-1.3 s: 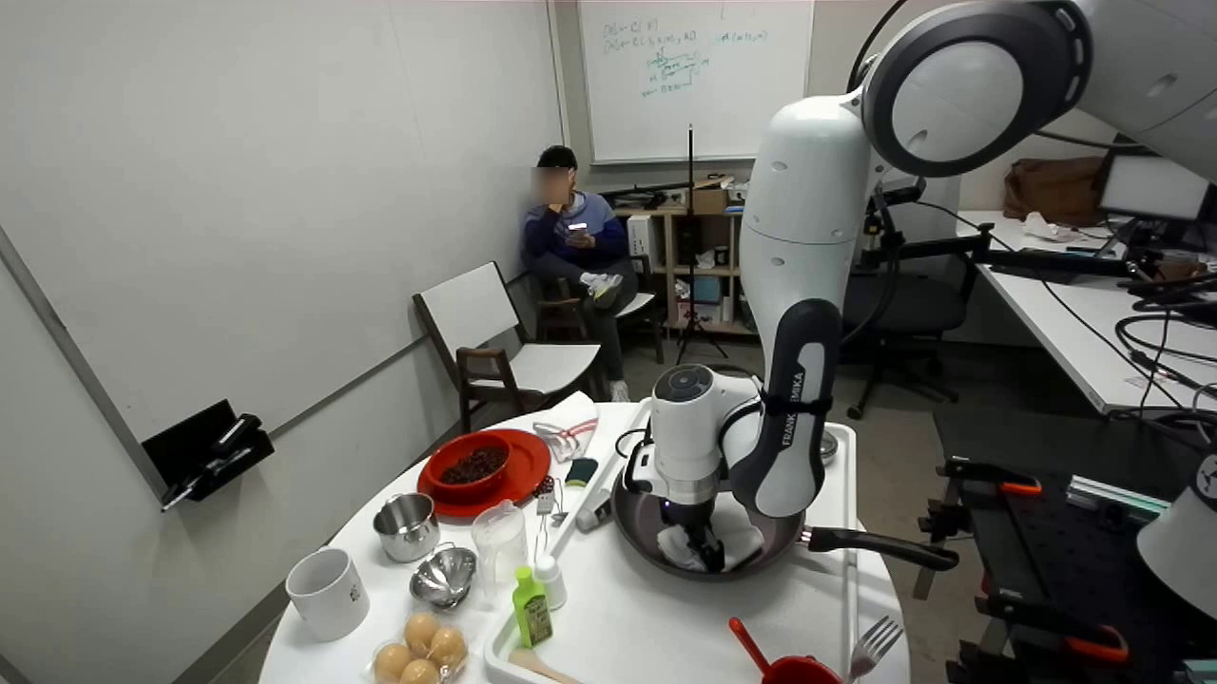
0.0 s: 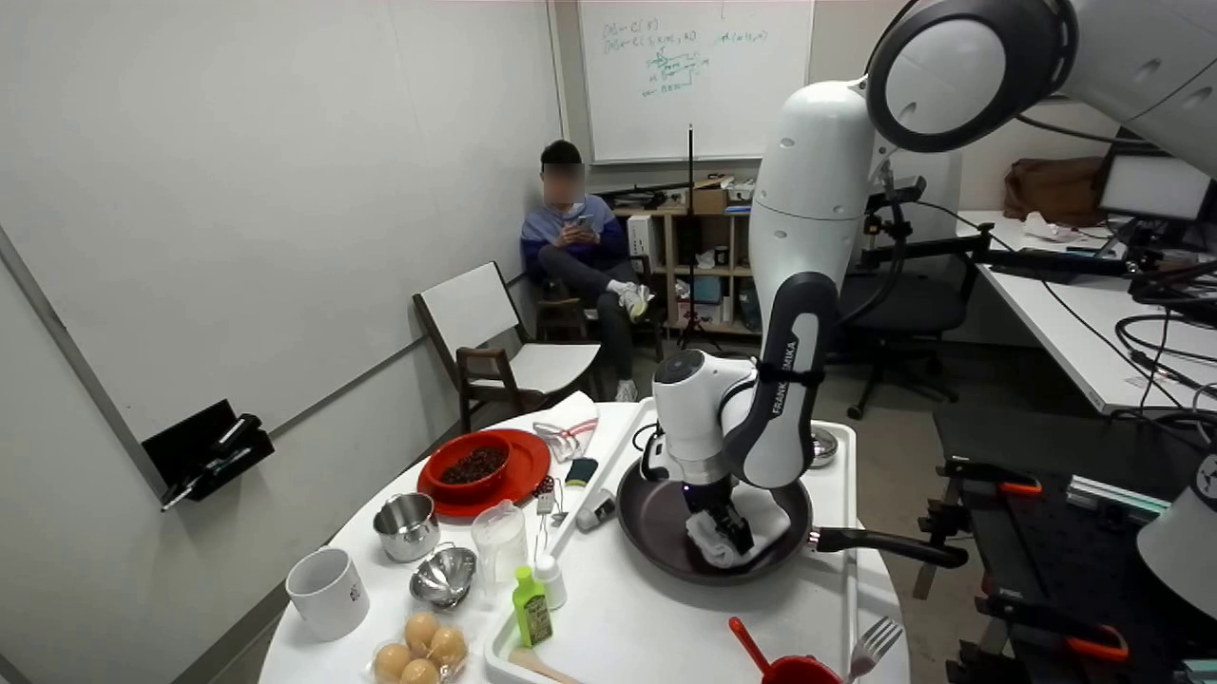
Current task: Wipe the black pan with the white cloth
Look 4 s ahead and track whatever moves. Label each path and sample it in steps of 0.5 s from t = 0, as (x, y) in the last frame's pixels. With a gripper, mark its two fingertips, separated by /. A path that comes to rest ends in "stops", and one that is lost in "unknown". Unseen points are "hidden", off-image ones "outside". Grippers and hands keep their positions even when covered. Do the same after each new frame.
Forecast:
white cloth: (738, 526) (737, 511) (724, 505) (692, 518) (666, 531) (655, 562) (650, 589) (659, 636) (652, 635)
gripper: (719, 539)/(721, 541) (718, 518)/(719, 520) (703, 510)/(705, 512) (669, 543)/(670, 546) (641, 532)/(642, 534) (625, 572)/(626, 575) (621, 596)/(622, 599) (633, 607)/(640, 628) (624, 596)/(639, 645)

